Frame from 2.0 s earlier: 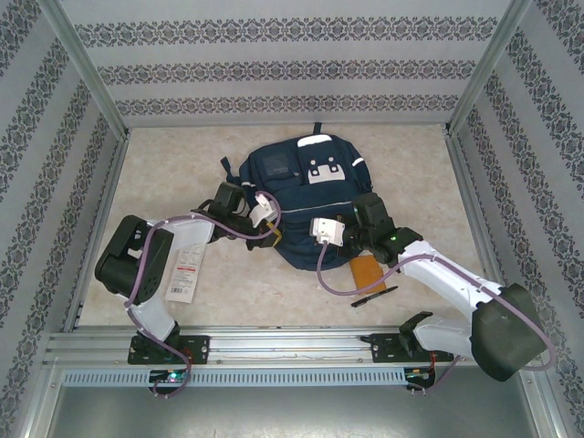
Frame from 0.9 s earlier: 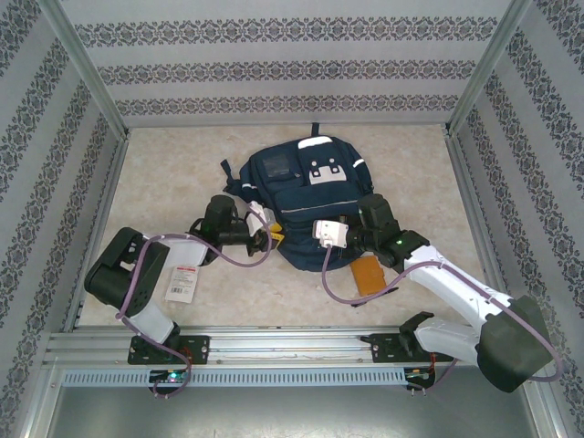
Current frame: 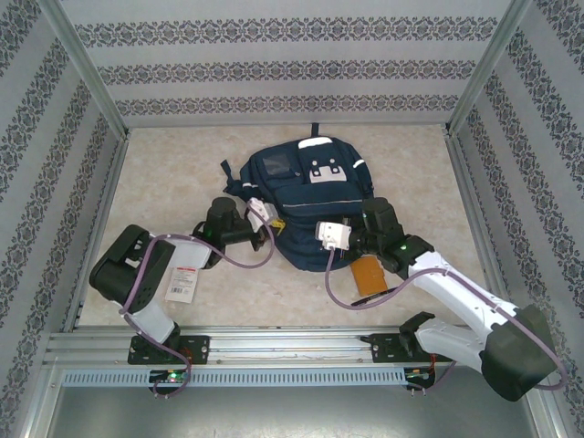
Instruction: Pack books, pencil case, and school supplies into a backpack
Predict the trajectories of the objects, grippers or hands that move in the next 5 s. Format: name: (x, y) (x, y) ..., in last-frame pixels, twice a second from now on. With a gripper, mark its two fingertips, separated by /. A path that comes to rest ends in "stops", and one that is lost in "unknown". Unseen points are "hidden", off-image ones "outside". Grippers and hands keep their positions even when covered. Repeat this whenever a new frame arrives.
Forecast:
navy blue backpack: (308, 202) (306, 201) (306, 202) (306, 203) (305, 201) (305, 198) (302, 195) (296, 193) (291, 192) stops
orange notebook: (369, 276) (369, 276) (369, 276) (369, 276) (369, 276) (369, 276) (360, 276) (343, 276) (326, 276) (321, 277) (328, 251)
left gripper: (283, 226)/(283, 223) (260, 202)/(260, 198) (257, 201)/(257, 195) (288, 229)/(289, 224) (293, 219)/(295, 215) (282, 187)/(284, 184) (277, 185)/(279, 180) (279, 216)/(282, 208) (282, 247)/(285, 237) (301, 283)/(302, 271) (311, 252)/(319, 236)
right gripper: (342, 255)/(346, 220) (340, 258)/(343, 223) (336, 224)/(338, 205) (359, 239)/(368, 221) (360, 252)/(370, 233) (347, 260)/(354, 239) (342, 266)/(342, 247) (346, 269)/(337, 257) (349, 272)/(332, 267) (345, 277)/(330, 273) (343, 250)/(342, 242)

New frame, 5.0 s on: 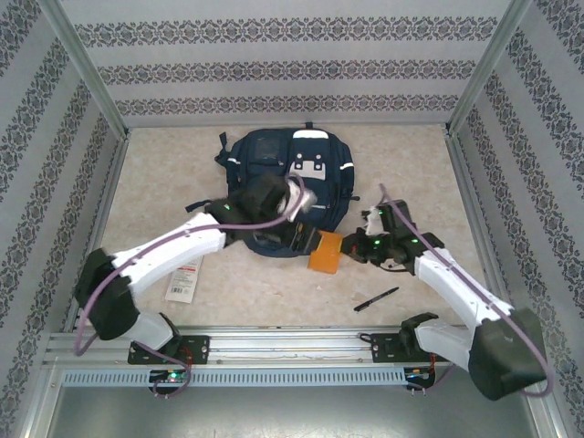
navy blue backpack: (291, 192) (291, 192) (296, 198) (301, 205) (301, 207) (294, 204) (287, 200) (295, 201) (309, 204) stops
orange notebook: (326, 252) (352, 241) (340, 231) (328, 221) (320, 215) hidden hidden hidden hidden hidden hidden
left gripper: (312, 253)/(319, 236) (298, 238)/(307, 233) (304, 214)/(311, 208) (309, 189)/(315, 183) (311, 174)/(316, 167) (307, 172)/(312, 165) (303, 171)/(308, 164) (304, 181)/(311, 172) (287, 202)/(292, 191) (220, 231)/(231, 214) (179, 273)/(205, 250)
right gripper: (341, 250)/(340, 243) (366, 243)/(368, 237) (355, 236)/(355, 230) (345, 229)/(342, 223) (334, 221)/(330, 214) (322, 210)/(319, 202) (311, 198)/(308, 191) (338, 209)/(332, 184) (342, 230)/(336, 210) (280, 262)/(287, 255) (227, 284)/(243, 287)

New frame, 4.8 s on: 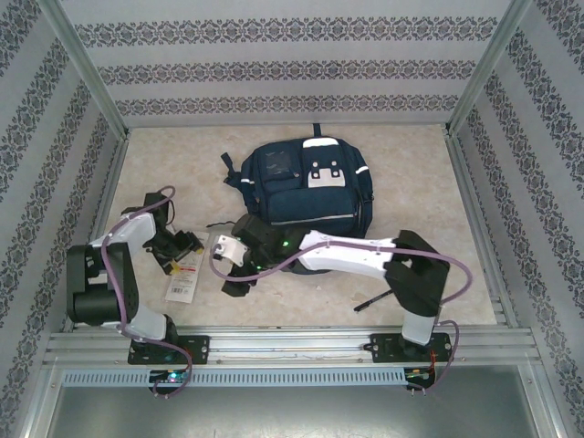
flat white stationery packet: (187, 266) (207, 276) (224, 283) stops
left gripper: (173, 272)/(201, 248) (187, 275)/(212, 252) (199, 279)/(222, 257) (201, 284)/(221, 267) (204, 289)/(220, 277) (206, 292)/(219, 283) stops
right gripper: (225, 291)/(243, 295) (229, 273)/(242, 274) (232, 258)/(242, 257) (231, 257)/(245, 253) (231, 255)/(248, 248) (231, 253)/(250, 245) (234, 249)/(251, 243) (237, 247)/(254, 241) (232, 257)/(247, 255) (222, 276)/(226, 253) (217, 282)/(217, 232)

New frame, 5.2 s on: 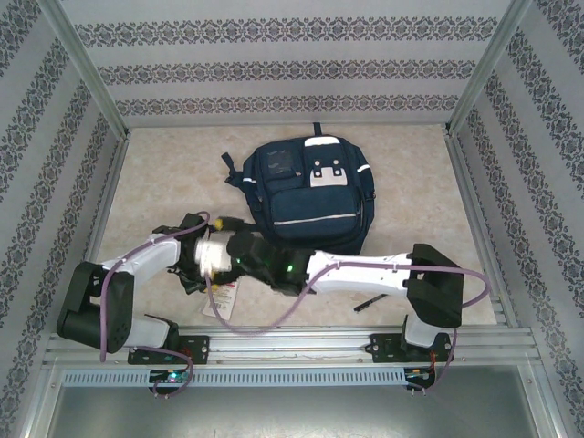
flat white stationery packet: (225, 281) (228, 281) (238, 273) (238, 272) (235, 273) (236, 270) (240, 257) (241, 231) (240, 233) (241, 233) (362, 185)
left gripper: (206, 291)/(219, 284) (210, 292)/(220, 284) (224, 275)/(234, 267) (222, 279)/(232, 269) (216, 287)/(227, 276) (219, 286)/(230, 278) (225, 271)/(234, 263) (229, 242)/(237, 234) (230, 245)/(239, 237) (229, 246)/(239, 238) (283, 218)/(287, 206)
right gripper: (216, 280)/(217, 224) (227, 229)/(228, 211) (256, 259)/(230, 241) (258, 264)/(230, 250) (253, 263)/(229, 253) (253, 260)/(238, 256) (263, 256)/(250, 252) (269, 253)/(260, 244) (261, 269)/(246, 257) (268, 265)/(256, 253) (367, 215)/(366, 197)

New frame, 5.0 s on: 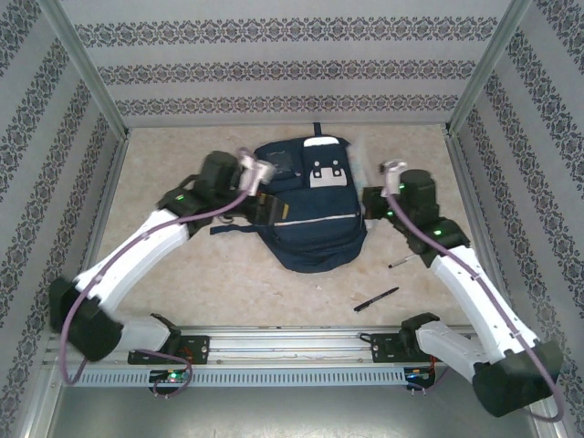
navy blue backpack: (310, 202) (310, 202) (309, 201) (308, 201) (307, 201) (304, 189) (301, 178) (287, 185) (285, 190) stops
flat white stationery packet: (362, 185) (381, 211) (374, 223) (366, 235) (359, 247) hidden hidden hidden hidden hidden hidden
left gripper: (283, 218)/(287, 206) (317, 245)/(325, 238) (315, 224)/(323, 215) (314, 202)/(321, 191) (313, 180)/(318, 168) (321, 174)/(323, 163) (328, 169)/(328, 159) (317, 160)/(315, 151) (305, 160)/(302, 150) (305, 158)/(303, 148) (292, 177)/(294, 167)
right gripper: (367, 215)/(366, 197) (382, 225)/(381, 217) (378, 236)/(374, 228) (373, 247)/(367, 240) (369, 257)/(360, 251) (351, 233)/(346, 226) (334, 208)/(332, 201) (331, 198)/(329, 190) (316, 201)/(314, 193) (320, 205)/(314, 190) (345, 215)/(335, 194)

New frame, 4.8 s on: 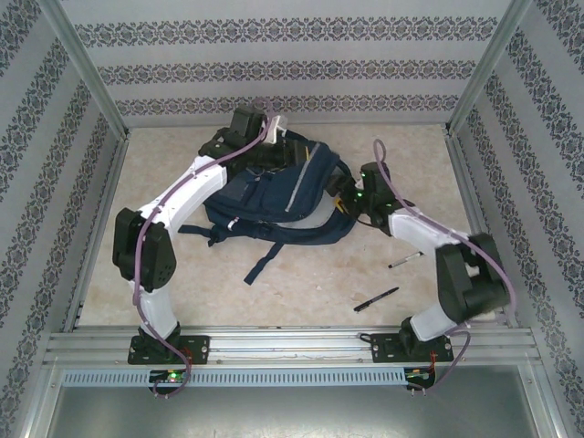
navy blue backpack: (280, 190) (281, 189) (282, 189) (281, 192) (286, 200) (290, 203) (290, 203) (295, 205) stops
left gripper: (308, 159)/(306, 149) (270, 204)/(276, 194) (244, 227)/(255, 220) (242, 234)/(253, 226) (261, 241)/(268, 232) (261, 247)/(268, 239) (248, 248)/(258, 241) (256, 238)/(264, 231) (261, 237)/(269, 229) stops
right gripper: (343, 211)/(329, 187) (348, 221)/(344, 203) (346, 227)/(346, 212) (330, 233)/(329, 218) (304, 239)/(302, 225) (300, 235)/(299, 222) (310, 229)/(307, 217) (294, 238)/(291, 226) (292, 243)/(286, 234) (297, 245)/(289, 238) (302, 248)/(293, 242)

